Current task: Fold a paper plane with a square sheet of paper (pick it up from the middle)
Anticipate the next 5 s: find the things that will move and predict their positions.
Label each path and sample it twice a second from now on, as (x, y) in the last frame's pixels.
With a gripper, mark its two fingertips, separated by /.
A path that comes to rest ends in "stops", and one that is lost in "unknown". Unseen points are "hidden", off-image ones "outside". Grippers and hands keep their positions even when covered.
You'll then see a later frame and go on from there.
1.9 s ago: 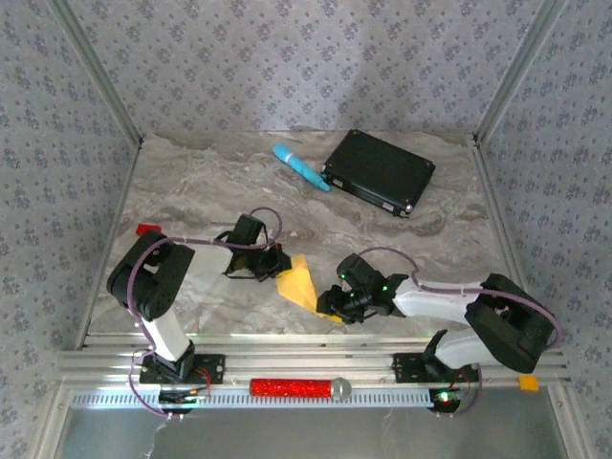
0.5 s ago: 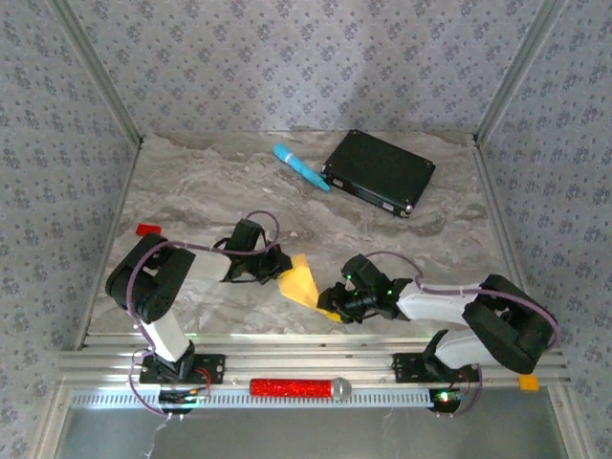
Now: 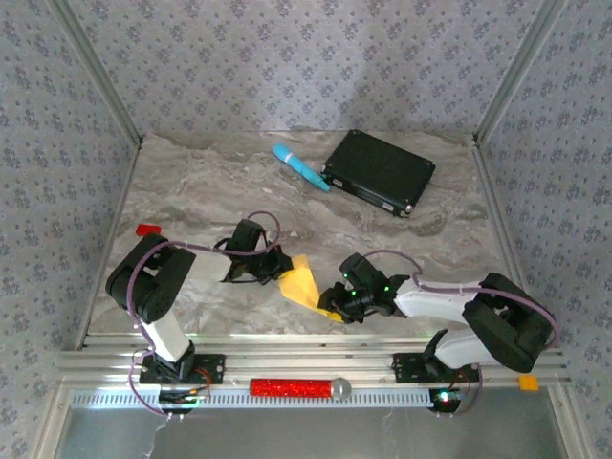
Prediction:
yellow folded paper: (301, 284) (300, 283) (303, 278) (318, 251) (358, 241) (336, 266) (330, 270) (325, 275) (322, 277) stops
robot's left gripper: (294, 269)/(294, 269) (294, 269)/(294, 269) (294, 270)/(294, 270) (279, 257)/(286, 253) (241, 251)/(248, 245) (225, 259)/(232, 251) (227, 260)/(234, 252) (229, 268)/(237, 260) (229, 265)/(237, 257) (228, 263)/(235, 255) (236, 264)/(239, 259)
robot's right gripper: (320, 308)/(328, 314) (313, 296)/(321, 302) (316, 294)/(316, 295) (333, 271)/(333, 271) (362, 265)/(362, 265) (333, 287)/(334, 287) (323, 293)/(324, 292) (319, 297)/(321, 296) (311, 297)/(315, 295) (298, 283)/(311, 280) (314, 286)/(315, 286)

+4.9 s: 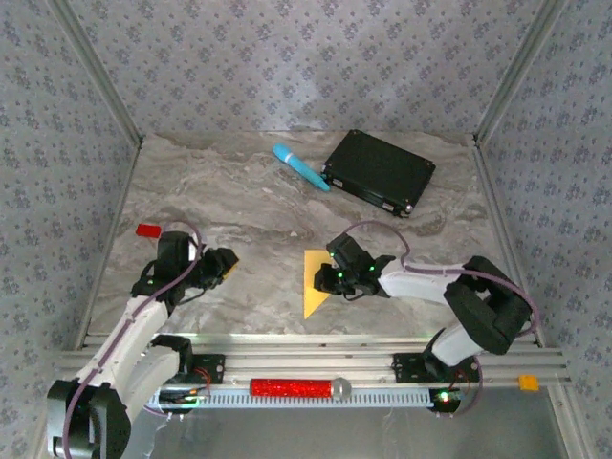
yellow folded paper: (319, 277) (307, 278) (307, 279) (307, 279) (307, 279) (306, 279) (305, 278) (306, 278) (307, 277) (312, 274) (320, 270)
robot's left gripper: (234, 264)/(238, 258) (249, 266)/(251, 264) (293, 254)/(293, 254) (299, 269)/(299, 268) (298, 268)/(298, 268) (298, 268)/(298, 268) (298, 269)/(298, 269) (298, 269)/(299, 269) (298, 268)/(298, 268) (297, 261)/(302, 260) (300, 287)/(312, 295)
robot's right gripper: (317, 284)/(318, 284) (299, 285)/(303, 287) (326, 261)/(330, 264) (332, 270)/(340, 276) (318, 277)/(328, 284) (313, 268)/(321, 275) (313, 264)/(319, 270) (310, 262)/(314, 266) (311, 265)/(311, 265) (329, 263)/(329, 263) (332, 264)/(332, 265)

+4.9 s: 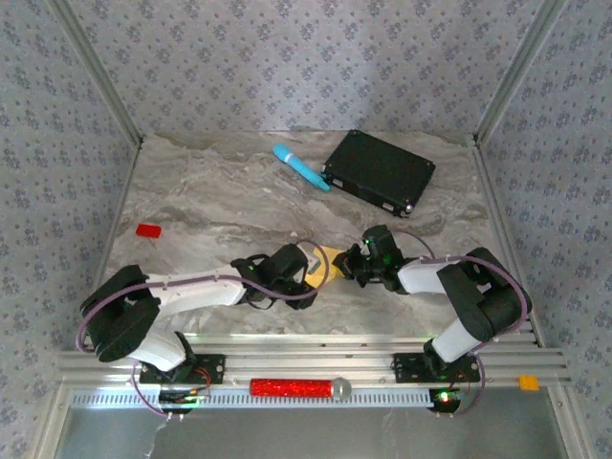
robot's left gripper: (300, 287)/(311, 294) (302, 288)/(312, 298) (301, 290)/(308, 297) (300, 290)/(304, 294) (300, 289)/(305, 294) (301, 290)/(305, 294) (303, 291)/(304, 293) (305, 292)/(305, 292) (305, 294)/(305, 295) (310, 291)/(310, 291) (316, 294)/(316, 294)
robot's right gripper: (332, 264)/(332, 265) (331, 264)/(331, 265) (331, 264)/(331, 264) (331, 263)/(331, 263) (331, 263)/(331, 263) (331, 263)/(331, 263) (331, 263)/(331, 263) (342, 257)/(349, 266) (367, 265)/(374, 273) (361, 268)/(365, 271) (340, 277)/(342, 278)

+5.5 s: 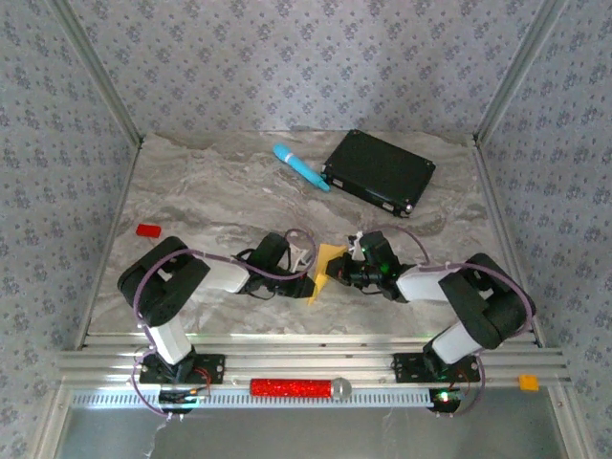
yellow folded paper: (326, 266) (325, 266) (325, 265) (323, 265) (323, 265) (323, 265) (321, 265) (317, 265) (314, 265) (314, 268) (315, 271)
robot's left gripper: (315, 292)/(316, 292) (315, 292)/(316, 292) (315, 291)/(316, 291) (315, 291)/(316, 291) (315, 291)/(315, 291) (314, 291)/(315, 291) (314, 290)/(314, 290) (314, 290)/(314, 290) (306, 296)/(310, 295) (300, 285)/(300, 285) (312, 284)/(312, 284)

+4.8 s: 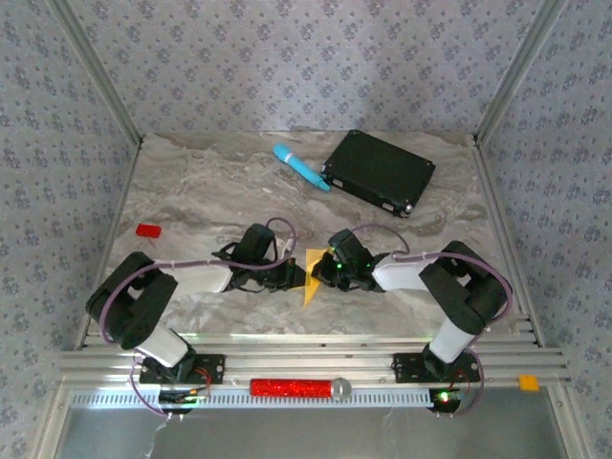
robot's left gripper: (309, 283)/(309, 283) (313, 289)/(314, 289) (312, 294)/(312, 293) (304, 311)/(305, 311) (302, 294)/(303, 294) (313, 289)/(313, 289) (315, 294)/(315, 294) (309, 303)/(309, 303) (301, 316)/(302, 316) (293, 300)/(293, 300) (313, 295)/(314, 295)

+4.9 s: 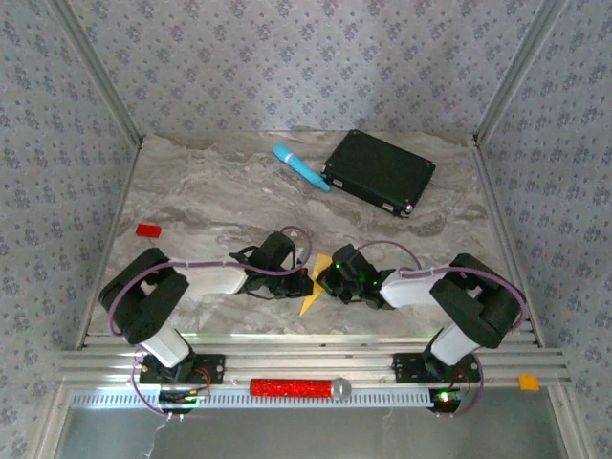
robot's right gripper: (320, 281)/(320, 281) (326, 278)/(327, 278) (316, 274)/(316, 274) (326, 277)/(326, 278) (324, 275)/(324, 275) (323, 274)/(323, 275) (316, 270)/(316, 270) (333, 266)/(333, 266) (347, 256)/(347, 256) (321, 266)/(321, 266) (319, 272)/(319, 272)

